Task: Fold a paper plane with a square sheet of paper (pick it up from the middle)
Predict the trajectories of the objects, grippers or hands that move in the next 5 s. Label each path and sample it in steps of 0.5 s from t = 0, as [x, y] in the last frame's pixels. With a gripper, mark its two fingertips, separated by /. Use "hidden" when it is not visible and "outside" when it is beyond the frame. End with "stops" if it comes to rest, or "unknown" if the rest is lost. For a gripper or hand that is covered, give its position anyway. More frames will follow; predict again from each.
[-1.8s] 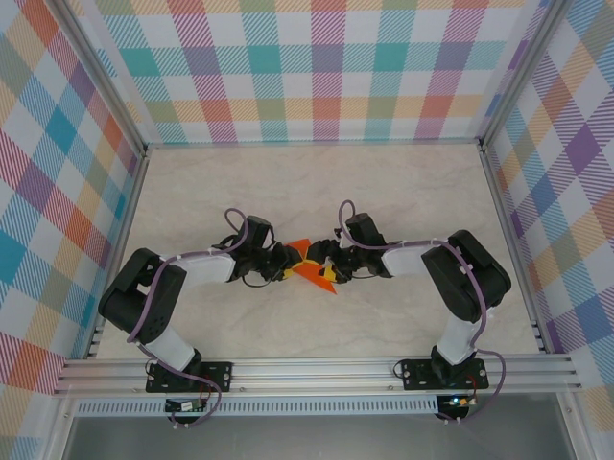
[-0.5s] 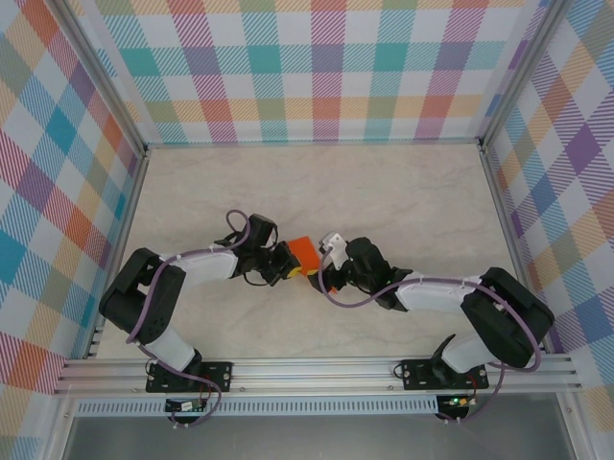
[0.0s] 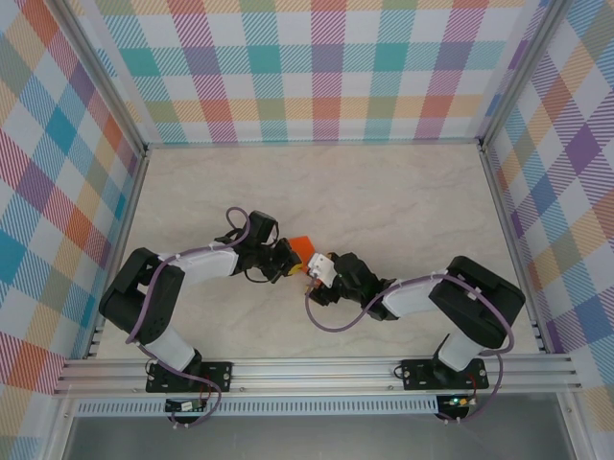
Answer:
robot's left gripper: [301, 266]/[301, 266] [302, 265]/[302, 265] [301, 265]/[301, 265] [283, 255]/[292, 245] [268, 254]/[275, 245] [286, 263]/[290, 259] [291, 262]/[294, 260] stops
robot's right gripper: [308, 286]/[321, 263] [304, 273]/[311, 260] [305, 269]/[309, 262] [307, 268]/[307, 266] [305, 266]/[306, 265] [306, 269]/[307, 268] [305, 269]/[305, 269] [304, 274]/[306, 274] [303, 274]/[306, 273] [302, 274]/[307, 273] [304, 271]/[312, 270]

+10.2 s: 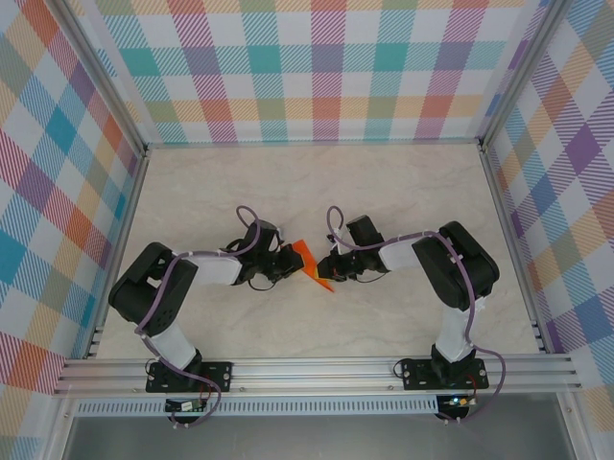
robot's right gripper: [315, 276]/[316, 276] [315, 276]/[317, 276] [315, 276]/[316, 276] [314, 276]/[316, 276] [318, 279]/[322, 281] [322, 282]/[324, 283] [324, 282]/[327, 283] [326, 287]/[327, 287] [328, 278]/[337, 279] [315, 277]/[319, 277] [316, 283]/[319, 283]

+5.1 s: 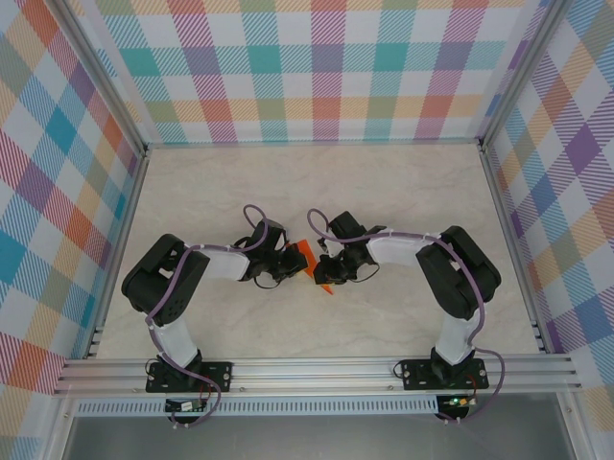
robot's left gripper: [307, 267]/[307, 267] [307, 267]/[307, 267] [308, 270]/[308, 270] [308, 270]/[308, 270] [308, 270]/[308, 270] [308, 270]/[308, 270] [307, 270]/[307, 270] [307, 270]/[307, 270] [311, 268]/[311, 268] [316, 279]/[316, 279] [318, 281]/[318, 281]
robot's right gripper: [316, 283]/[319, 283] [317, 286]/[320, 286] [325, 295]/[328, 295] [337, 307]/[339, 307] [323, 280]/[324, 280] [317, 283]/[319, 283] [328, 298]/[330, 298] [318, 283]/[319, 283] [322, 287]/[323, 287] stops

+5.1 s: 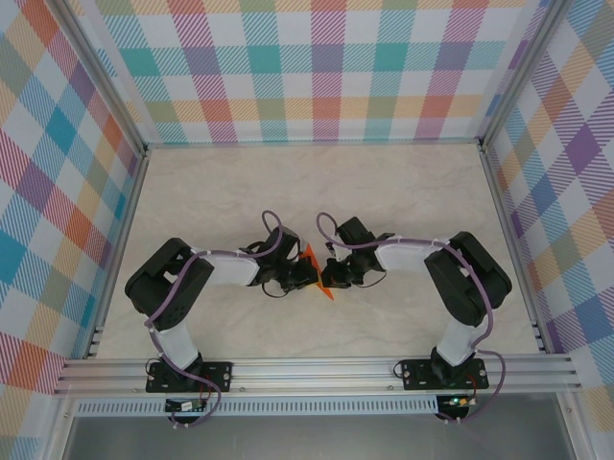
robot's left gripper: [318, 281]/[318, 281] [318, 281]/[318, 281] [316, 279]/[316, 279] [308, 267]/[308, 267] [297, 255]/[297, 255] [291, 249]/[291, 249] [270, 235]/[273, 233] [311, 260]/[311, 260] [314, 262]/[314, 262] [290, 246]/[290, 246] [297, 259]/[297, 259]

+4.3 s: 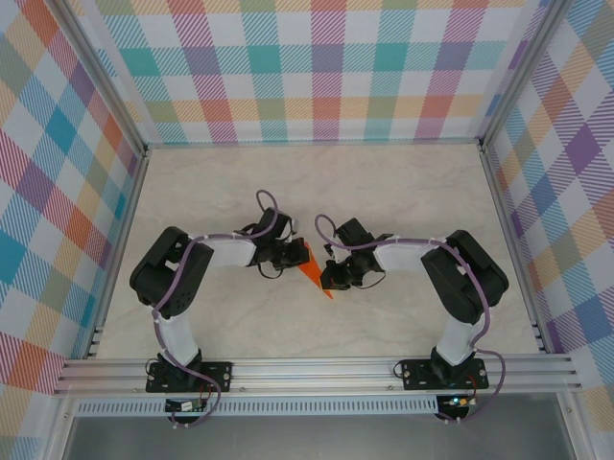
robot's left gripper: [307, 258]/[307, 258] [294, 250]/[294, 250] [297, 260]/[297, 260] [297, 259]/[297, 259] [297, 259]/[297, 259] [293, 256]/[300, 254] [287, 252]/[314, 248] [292, 261]/[315, 259] [286, 265]/[304, 263] [296, 263]/[298, 262] [310, 243]/[311, 243]
robot's right gripper: [323, 289]/[324, 289] [323, 289]/[323, 289] [318, 282]/[319, 282] [307, 275]/[308, 275] [324, 296]/[324, 296] [331, 281]/[341, 280] [348, 260]/[380, 264] [358, 259]/[390, 265] [358, 262]/[390, 268] [356, 263]/[388, 270] [356, 256]/[387, 265]

